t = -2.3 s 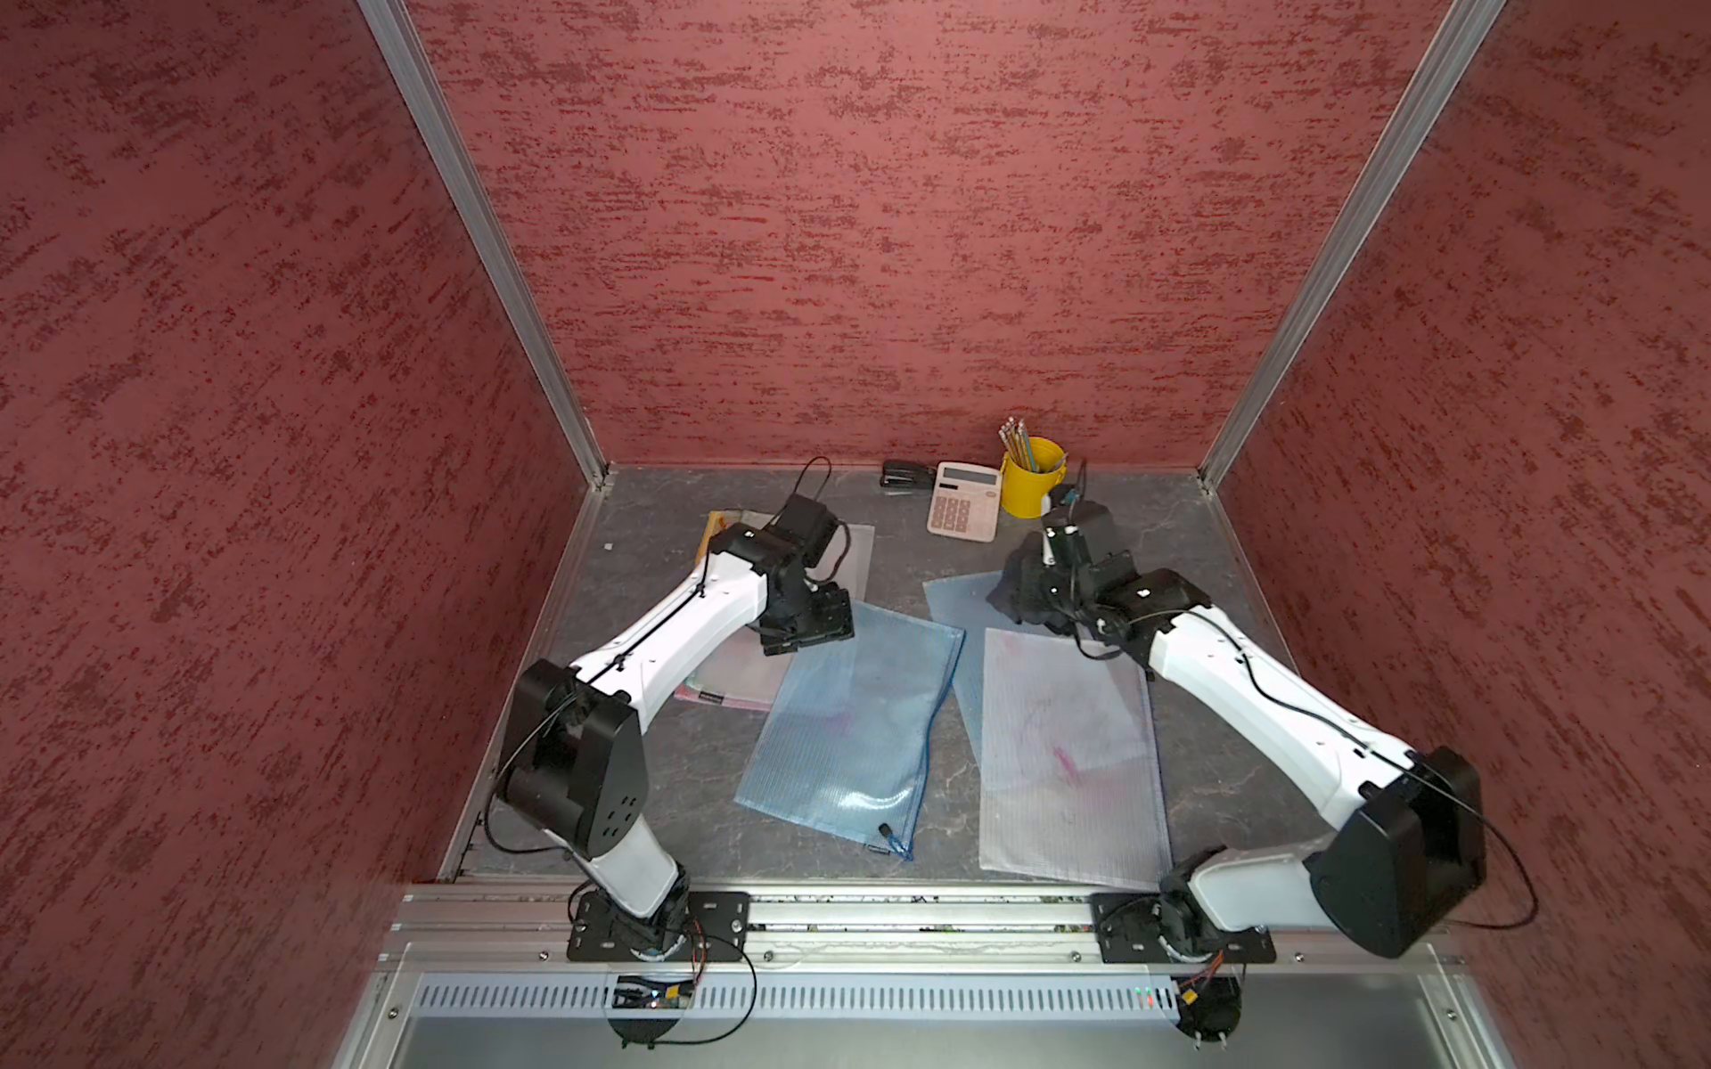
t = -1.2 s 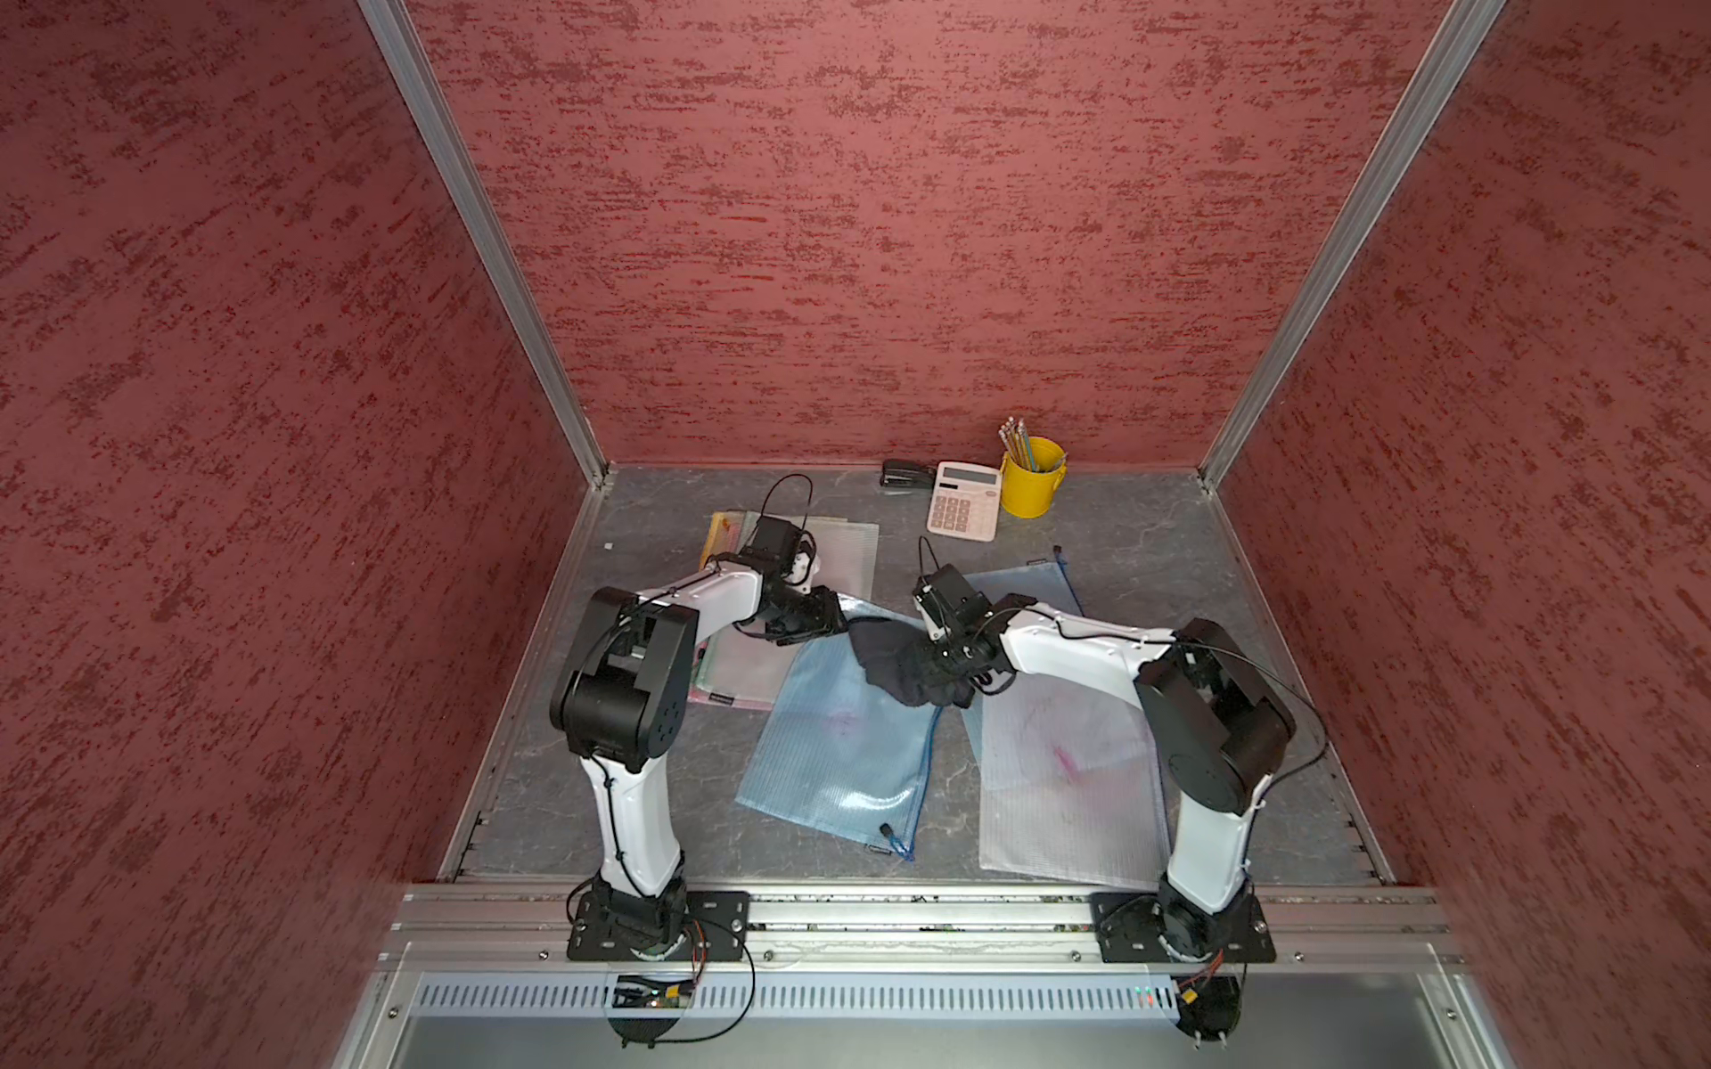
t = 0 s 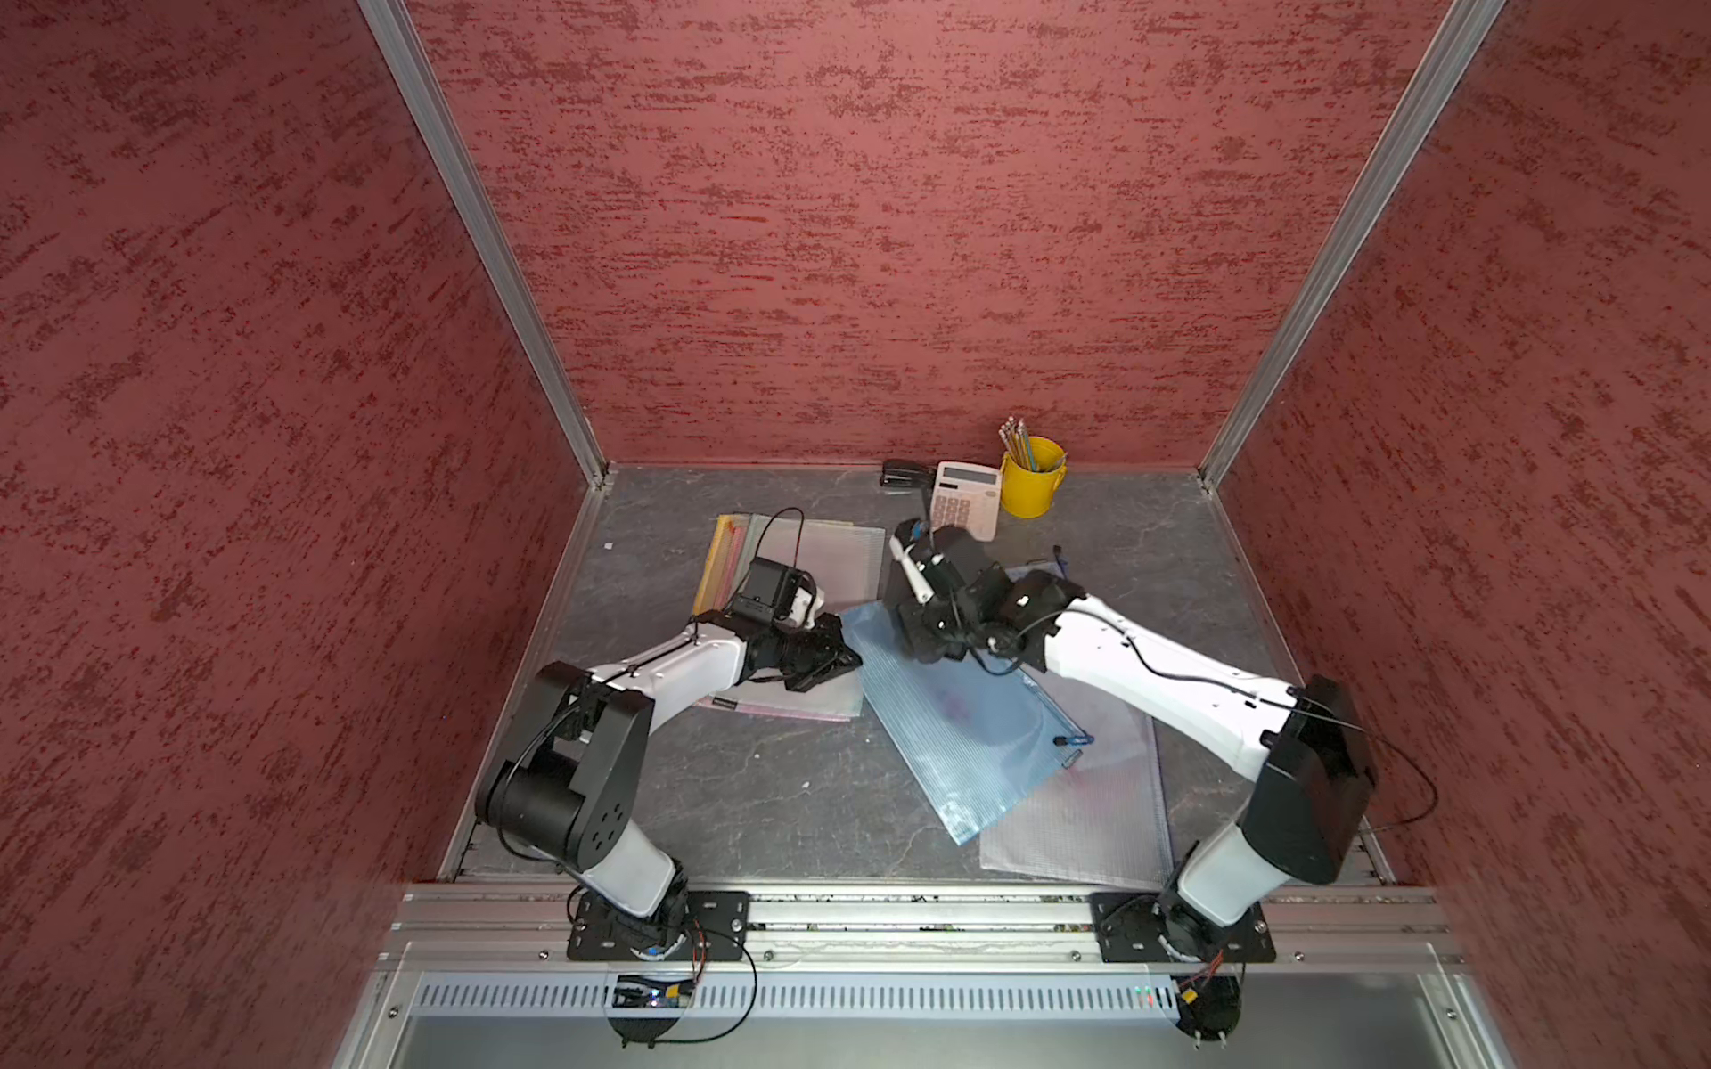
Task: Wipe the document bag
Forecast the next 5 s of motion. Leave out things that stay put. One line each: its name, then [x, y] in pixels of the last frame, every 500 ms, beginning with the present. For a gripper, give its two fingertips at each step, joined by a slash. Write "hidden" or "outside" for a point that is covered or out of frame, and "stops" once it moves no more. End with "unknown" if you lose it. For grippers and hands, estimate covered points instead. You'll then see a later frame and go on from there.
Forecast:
light blue mesh document bag: [965, 711] [963, 719] [959, 722] [954, 728] [934, 736] [936, 748] stops
dark grey cloth: [925, 617] [955, 723] [945, 682] [908, 697] [930, 750] [913, 685] [931, 712] [927, 708] [916, 705] [924, 703] [970, 773]
robot's left gripper: [860, 663]/[861, 662] [857, 691]/[858, 690] [848, 695]/[849, 694] [842, 690]/[842, 690] stops
robot's right gripper: [908, 610]/[911, 609] [954, 757]/[957, 757] [924, 654]/[928, 654] [913, 712]/[916, 711] [965, 749]/[968, 749] [923, 695]/[926, 695] [986, 821]/[989, 821] [905, 686]/[908, 686] [963, 806]/[966, 806] [949, 682]/[952, 682] [1017, 790]/[1021, 791]

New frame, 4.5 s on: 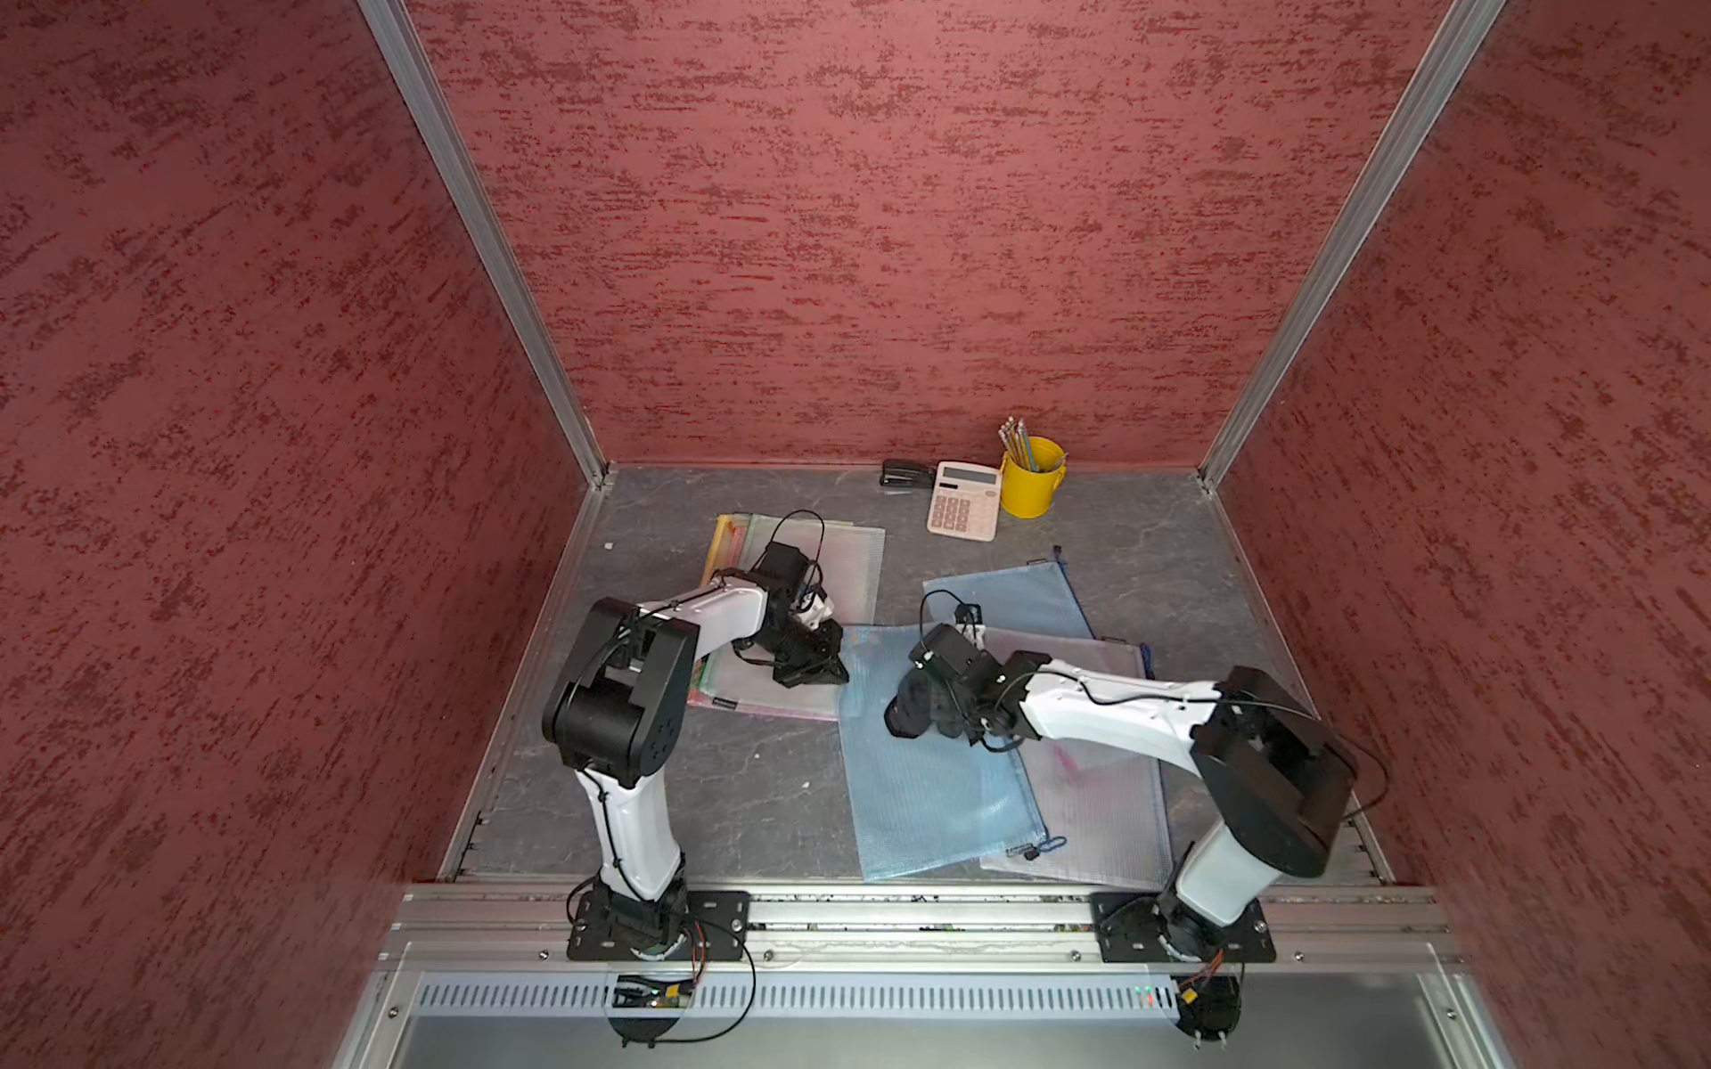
light blue mesh document bag: [936, 748] [925, 751] [925, 740] [880, 662] [841, 633] [813, 621] stops
dark grey cloth: [925, 703] [973, 778] [872, 746] [952, 707] [997, 671] [995, 667] [1027, 629] [1134, 618] [1139, 671] [1134, 680] [1129, 685]
robot's left gripper: [847, 680]/[848, 680] [841, 682]/[841, 682] [846, 669]/[847, 668] [815, 581]/[816, 581] [762, 569]/[763, 569] [755, 553]/[758, 554] [732, 500]/[769, 510] [907, 601]/[947, 600] [978, 683]/[1019, 676] [997, 692]/[1038, 685] [1017, 687]/[1053, 674]
robot's right gripper: [952, 687]/[955, 687] [1020, 789]/[1023, 789] [875, 749]/[878, 747] [976, 668]/[980, 668] [1012, 650]/[1016, 650] [997, 650]/[1000, 650] [1018, 587]/[1021, 587] [1151, 602]/[1154, 604] [1138, 676]/[1141, 677] [1128, 680]/[1131, 682] [1120, 686]/[1123, 688]

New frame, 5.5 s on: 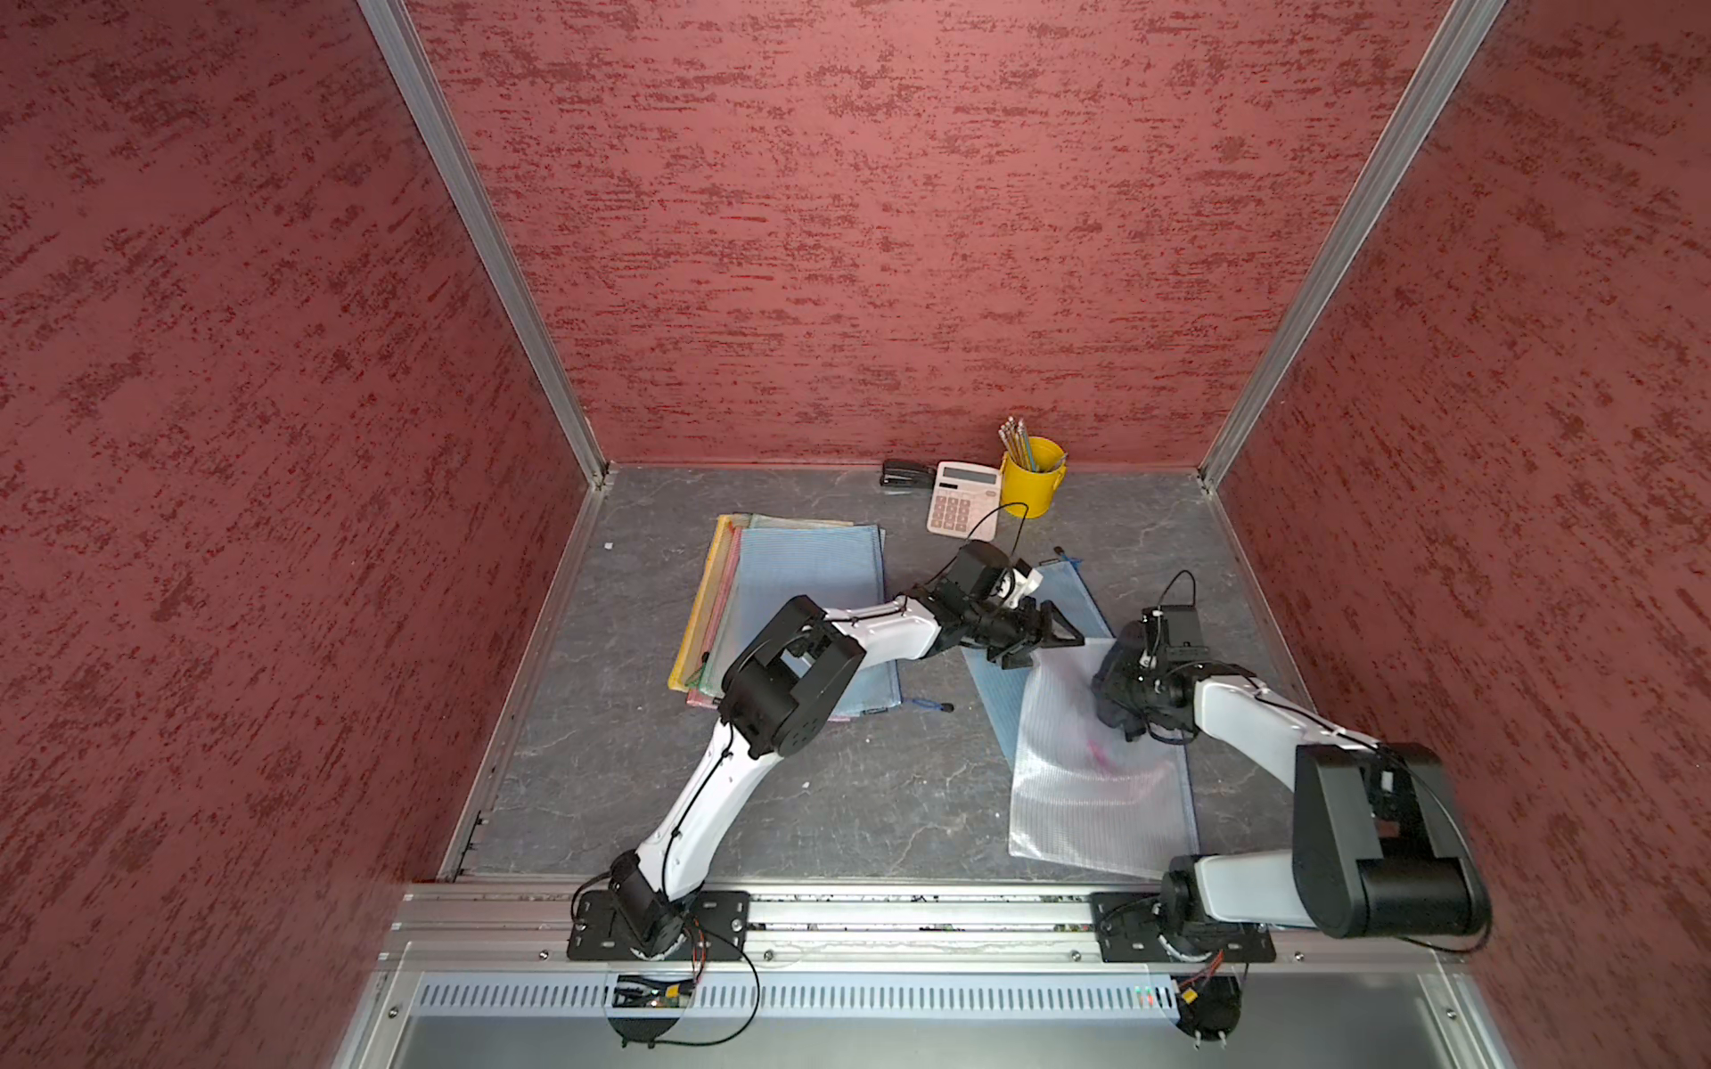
translucent white document bag: [1102, 756] [1102, 754] [1053, 724] [1014, 717] [998, 730] [992, 739] [992, 738] [992, 736] [996, 741] [984, 742] [976, 738]
dark grey cloth: [1125, 687] [1125, 687] [1142, 569] [1025, 620] [999, 695] [969, 724] [979, 738] [995, 752] [973, 724] [991, 769] [989, 777]
robot's left gripper: [1055, 659]/[1084, 643] [1054, 666]/[1060, 664] [1016, 645]/[1017, 645] [950, 665]/[951, 665] [928, 678]/[929, 677] [929, 672]/[929, 672] [925, 675]/[926, 675] [913, 674]/[914, 673] stops
robot's right gripper: [1117, 687]/[1120, 689] [1117, 687]/[1120, 689] [1118, 550]/[1121, 551] [976, 698]/[979, 698] [971, 771]/[974, 772] [959, 661]/[963, 662] [967, 727]/[970, 728] [1016, 738]/[1019, 739] [978, 702]/[981, 703] [1003, 790]/[1006, 791] [974, 758]/[1019, 760]

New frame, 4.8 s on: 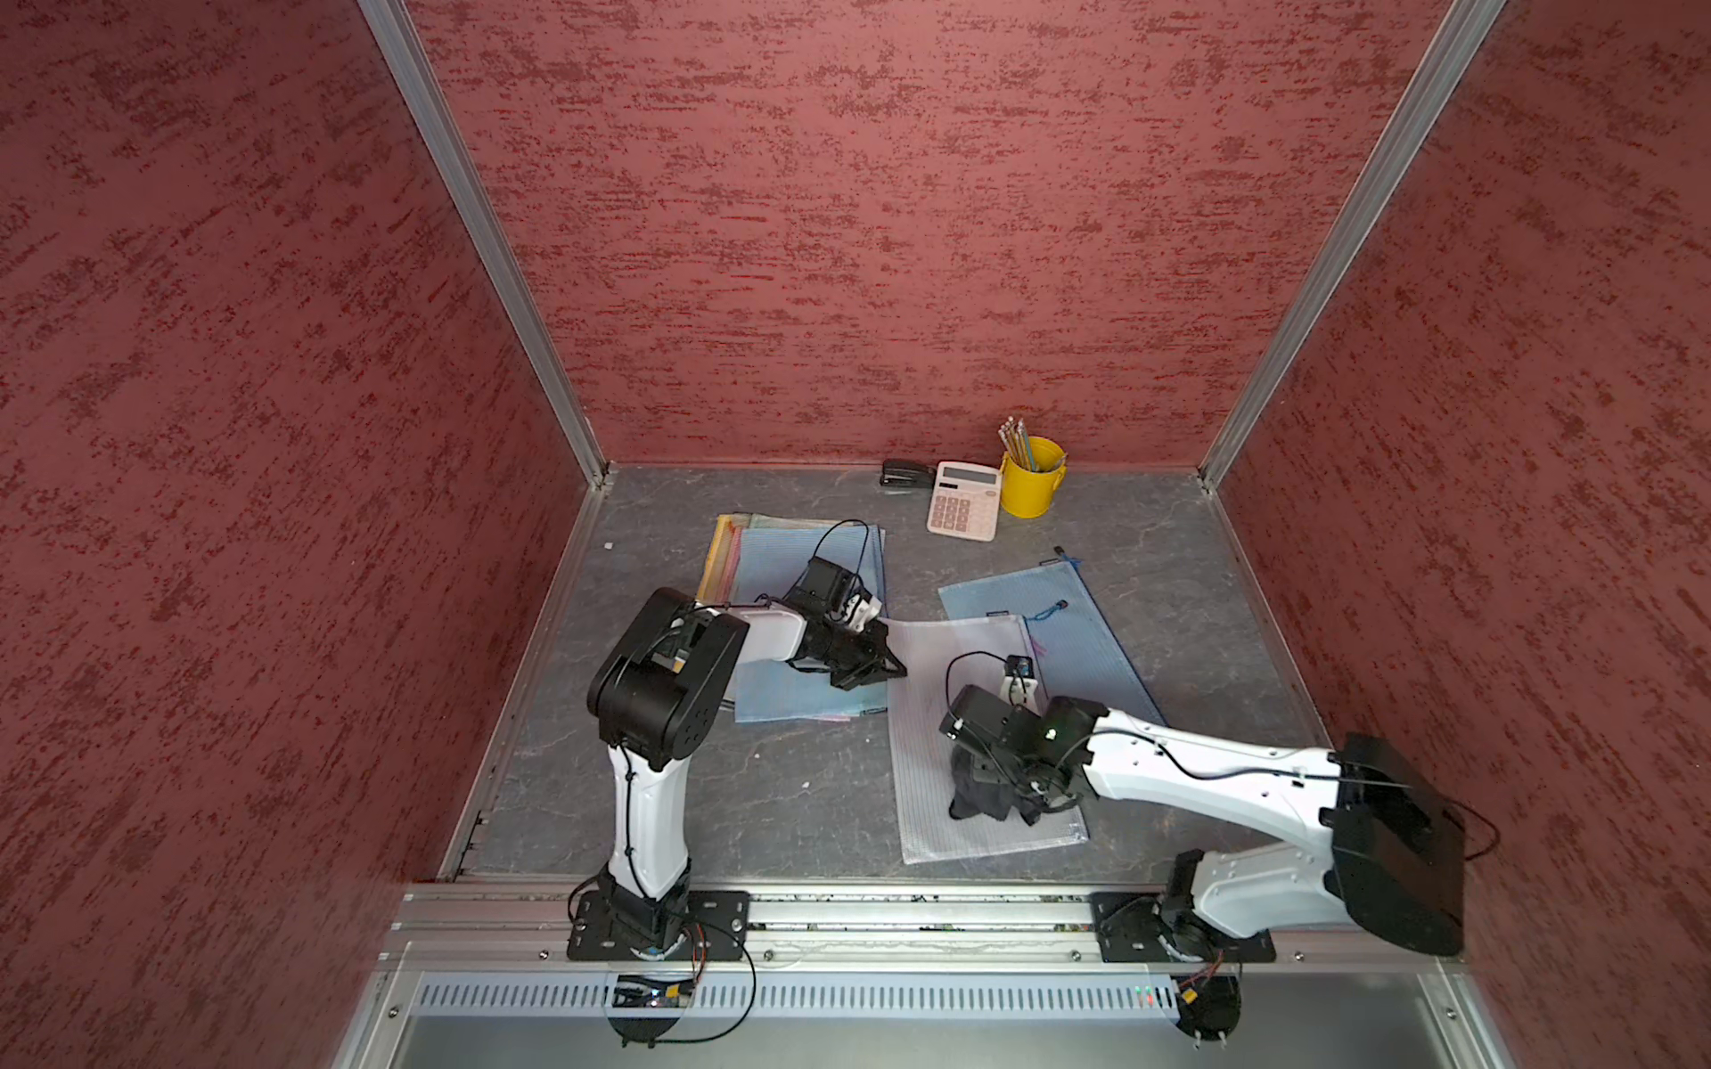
dark grey cloth: [995, 775] [983, 763] [975, 725] [973, 737] [979, 823] [898, 735] [938, 853] [971, 710] [972, 742] [965, 708] [979, 675]
robot's right gripper: [984, 749]/[1017, 752] [960, 748]/[1002, 750] [1009, 765]/[1012, 765] [961, 708]/[964, 708] [981, 787]/[984, 787] [901, 705]/[904, 705] [913, 806]/[916, 805] [958, 639]/[961, 639] [974, 763]/[977, 763] [984, 651]/[987, 652] [982, 648]/[985, 648]

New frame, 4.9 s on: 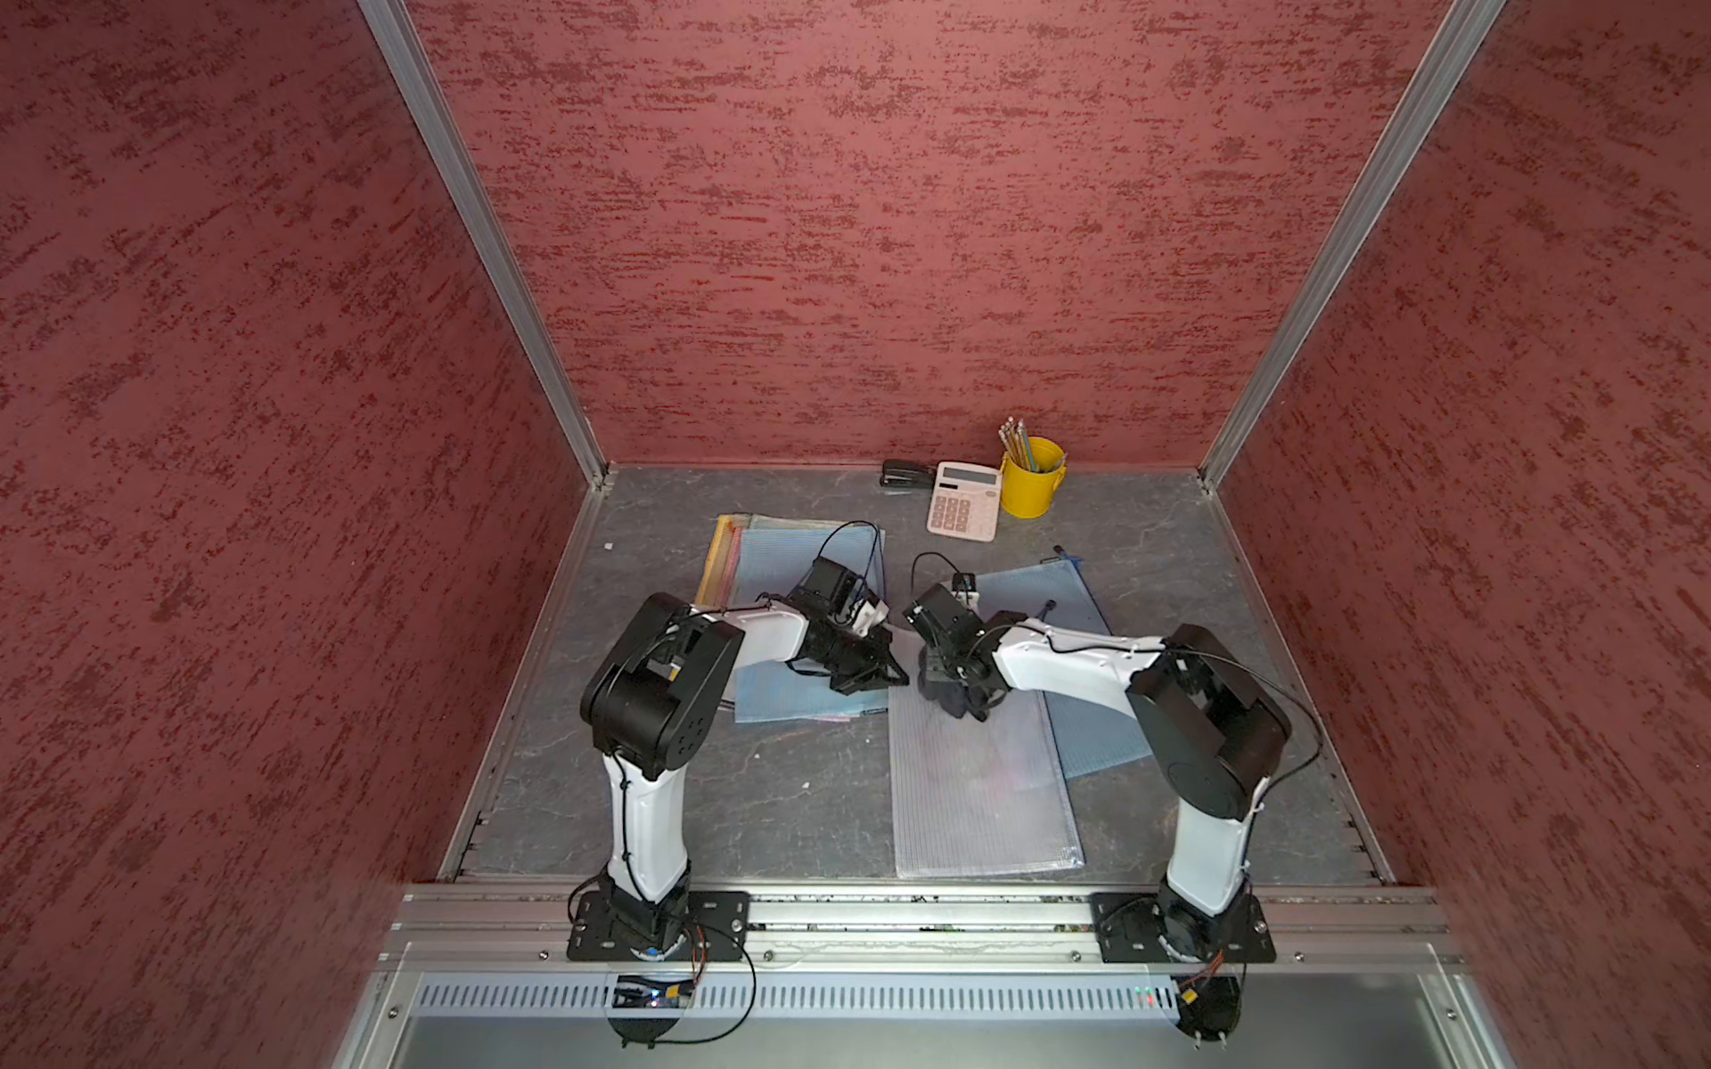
translucent white document bag: [976, 751] [962, 751] [880, 714] [794, 706] [820, 716] [846, 727] [872, 738] [887, 735] [902, 732] [917, 730] [947, 725]
dark grey cloth: [960, 681] [1056, 649] [1053, 633] [1056, 641] [1033, 655] [1010, 668] [987, 681] [984, 655] [981, 628] [979, 601] [989, 663]
robot's left gripper: [906, 682]/[907, 682] [896, 680]/[897, 679] [840, 627]/[841, 627] [859, 595]/[860, 595] [942, 657]/[979, 659] [845, 591]/[884, 580] [828, 635]/[866, 630] [841, 644]/[869, 641] [863, 643]/[864, 643] [884, 638]/[885, 637] [920, 661]/[920, 660]
robot's right gripper: [958, 651]/[961, 651] [1069, 615]/[1072, 616] [1058, 607]/[1061, 608] [1059, 614]/[1062, 614] [1092, 602]/[1095, 602] [1048, 592]/[1051, 592] [974, 657]/[977, 656] [960, 671]/[962, 670] [958, 672]/[961, 672] [966, 585]/[969, 585] [966, 746]/[969, 745]

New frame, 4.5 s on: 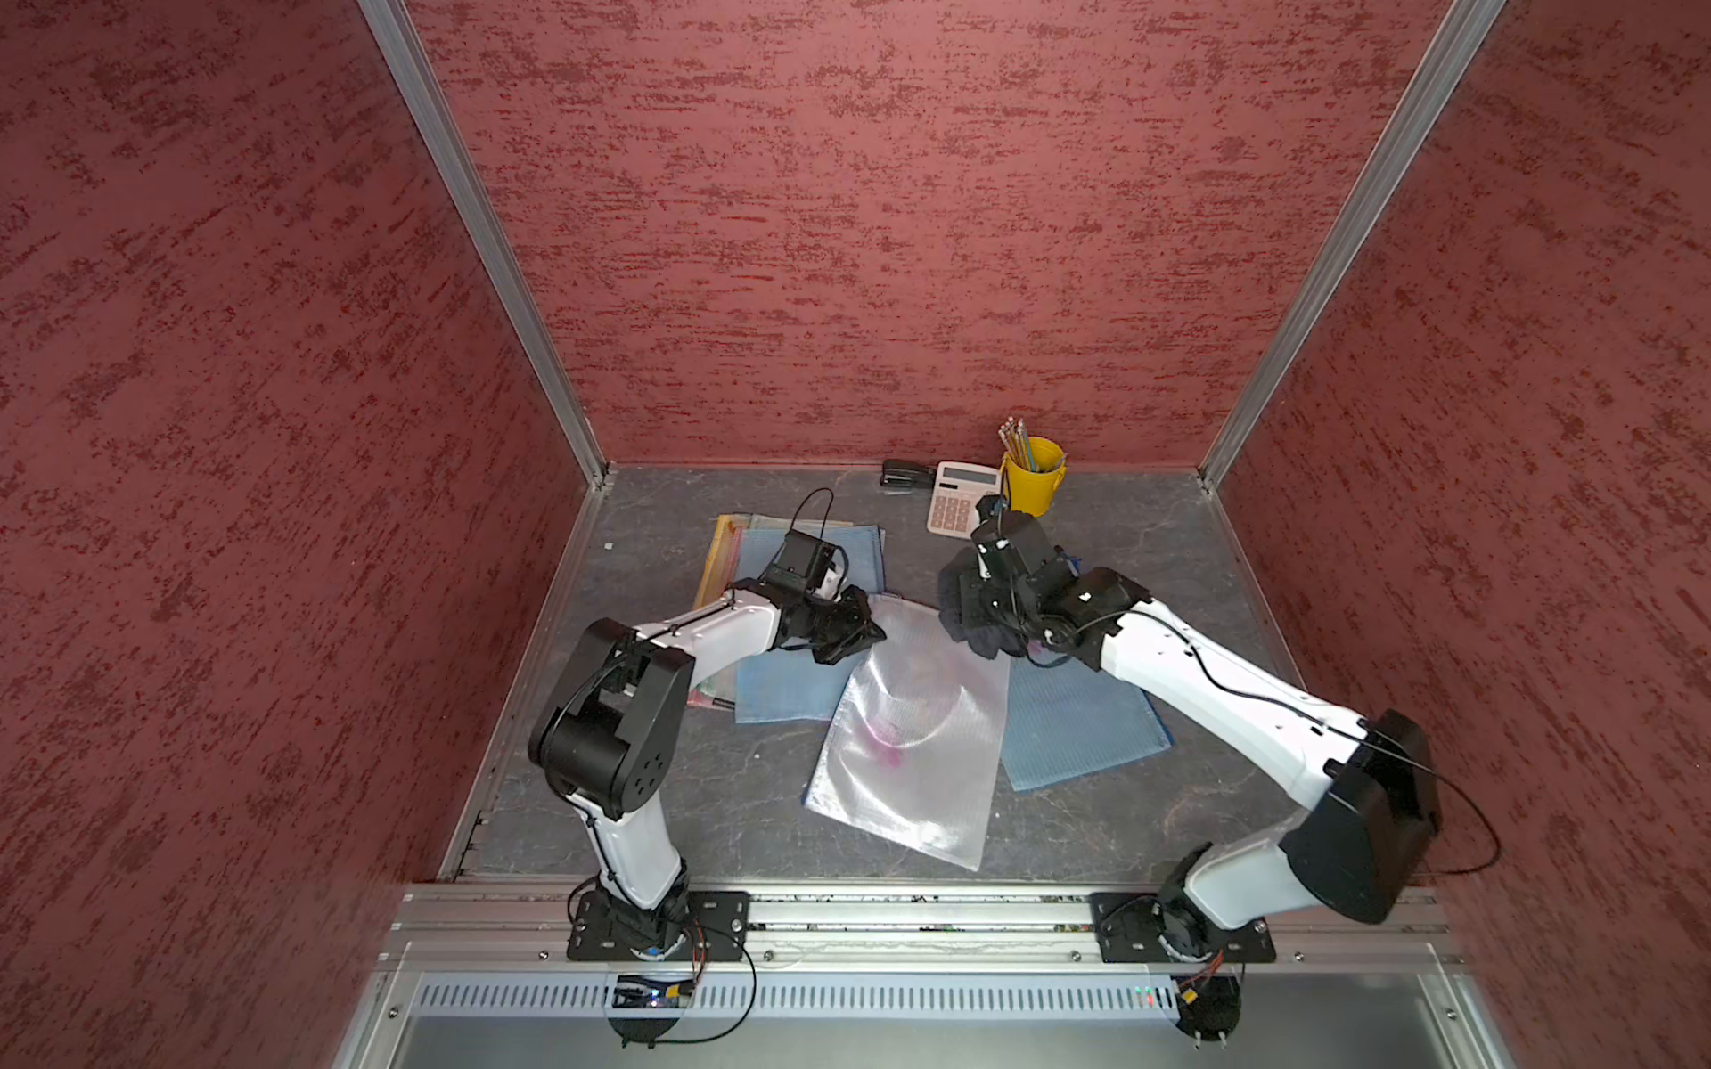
translucent white document bag: [917, 730] [947, 725] [978, 720] [984, 719] [984, 719] [984, 721] [984, 722] [984, 722] [985, 725] [975, 735] [971, 731]
dark grey cloth: [979, 601] [989, 663] [1000, 725] [1002, 735] [1002, 735] [983, 692] [941, 701] [942, 805] [970, 763] [953, 738] [958, 764]
robot's left gripper: [884, 638]/[885, 637] [920, 661]/[920, 660] [909, 660]/[913, 655] [896, 656]/[917, 640] [891, 636]/[914, 624] [901, 634]/[902, 634] [903, 639]/[904, 638] [892, 643]/[893, 642] [899, 642]/[900, 642] stops
robot's right gripper: [966, 585]/[969, 585] [966, 746]/[969, 745] [1010, 746]/[1013, 746] [1010, 732]/[1013, 732] [1009, 733]/[1011, 733] [1008, 719]/[1011, 718] [929, 720]/[931, 720] [924, 828]/[927, 828] [990, 687]/[993, 688] [967, 724]/[970, 724] [976, 841]/[980, 841]

